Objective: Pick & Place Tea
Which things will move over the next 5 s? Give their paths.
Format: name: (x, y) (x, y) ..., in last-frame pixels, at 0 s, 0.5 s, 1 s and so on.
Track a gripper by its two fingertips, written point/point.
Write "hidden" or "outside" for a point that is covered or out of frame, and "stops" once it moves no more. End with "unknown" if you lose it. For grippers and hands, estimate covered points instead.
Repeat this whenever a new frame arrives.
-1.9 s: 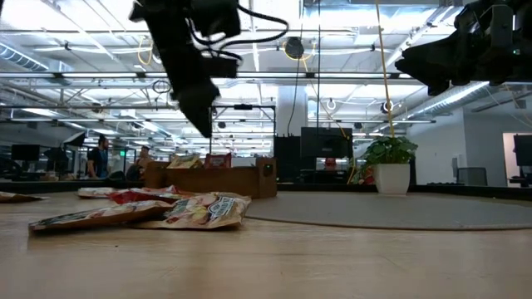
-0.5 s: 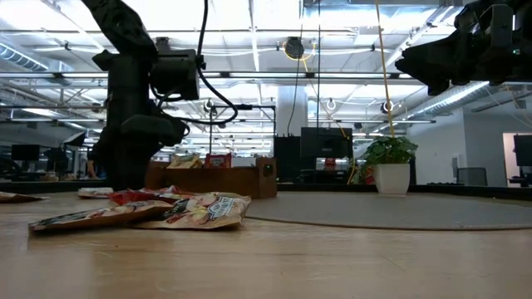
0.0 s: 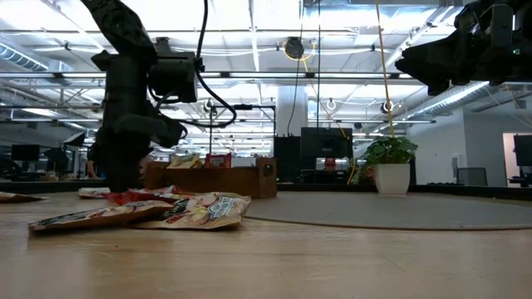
red and green tea packet: (141, 195) (152, 179) (196, 120) (211, 134) (218, 151) (219, 158) (220, 165) (221, 167) (223, 164) (222, 167) (222, 168)
robot's left gripper: (119, 201)/(123, 201) (139, 178)/(139, 178) (196, 119)/(196, 119) (215, 115)/(215, 116) (219, 136)/(218, 137) (221, 142)/(221, 143) (219, 155)/(219, 156) (220, 160)/(219, 162) (222, 155)/(221, 158) (221, 143)/(215, 157) (223, 104)/(222, 119)

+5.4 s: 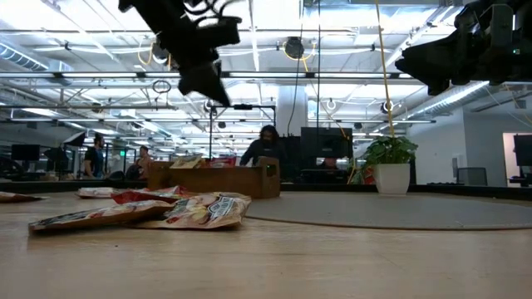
robot's left gripper: (231, 107)/(231, 107) (212, 165)/(212, 166) (213, 170)/(213, 170) (212, 177)/(212, 177) (213, 190)/(213, 190) (216, 183)/(216, 183) (218, 171)/(218, 172) (219, 171)/(219, 172) (208, 138)/(208, 138) (174, 149)/(175, 150) (156, 196)/(161, 197)

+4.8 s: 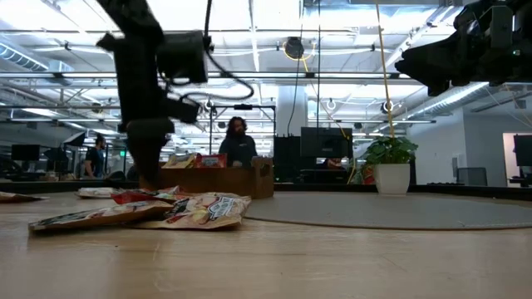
red and green tea packet: (170, 193) (176, 192) (174, 192) (172, 192) (174, 193) (175, 193) (194, 193) (194, 193) (194, 193) (196, 193) (182, 191)
tan tea packet: (191, 197) (193, 198) (207, 196) (213, 197) (213, 198) (213, 198) (230, 199) stops
robot's left gripper: (148, 181)/(151, 186) (153, 203)/(161, 201) (141, 204)/(140, 193) (128, 204)/(135, 197) (138, 205)/(148, 203) (172, 176)/(173, 176) (202, 178)/(203, 178) (196, 176)/(196, 176) (190, 180)/(187, 191) (193, 204)/(190, 214) (190, 207)/(189, 208)

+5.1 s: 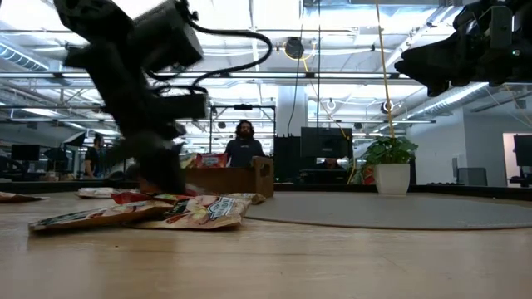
red and green tea packet: (179, 190) (196, 135) (204, 149) (209, 161) (213, 160) (214, 159) (208, 163) (206, 162) (205, 164) (203, 167) (202, 168)
robot's left gripper: (186, 198)/(185, 199) (199, 139)/(199, 140) (205, 160)/(205, 161) (210, 164)/(209, 168) (209, 163)/(210, 169) (209, 142)/(212, 158) (205, 139)/(207, 156) (220, 121)/(222, 125) (208, 165)/(208, 165) (206, 172)/(206, 172) (205, 176)/(205, 176)

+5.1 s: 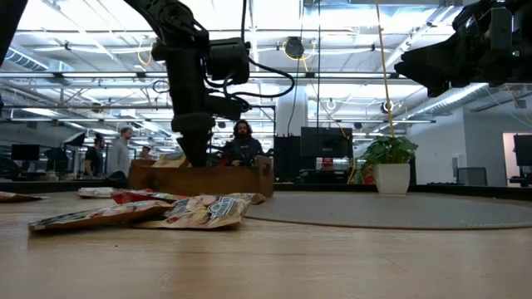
robot's left gripper: (202, 177)/(202, 177) (197, 179)/(197, 179) (193, 178)/(193, 178) (188, 188)/(188, 188) (202, 191)/(202, 191) (206, 183)/(206, 184) (208, 179)/(208, 179) (211, 174)/(211, 174) (222, 121)/(223, 122) (219, 125)/(218, 121) (185, 108)/(153, 101)

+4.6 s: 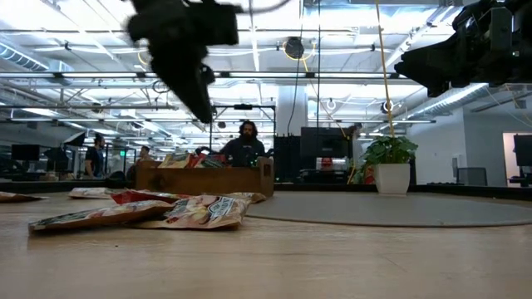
red tea packet: (145, 198) (145, 198) (145, 198) (154, 197) (173, 191) (186, 181) (202, 145) (188, 150) (200, 115) (203, 142) (206, 150)
robot's left gripper: (212, 124)/(206, 120) (165, 105)/(126, 97) (147, 152)/(109, 182) (167, 173)/(135, 203) (173, 183)/(143, 209) (168, 191)/(167, 192) (185, 125)/(185, 125) (177, 136)/(177, 136) (193, 107)/(193, 107) (202, 129)/(202, 129) (199, 144)/(199, 144)

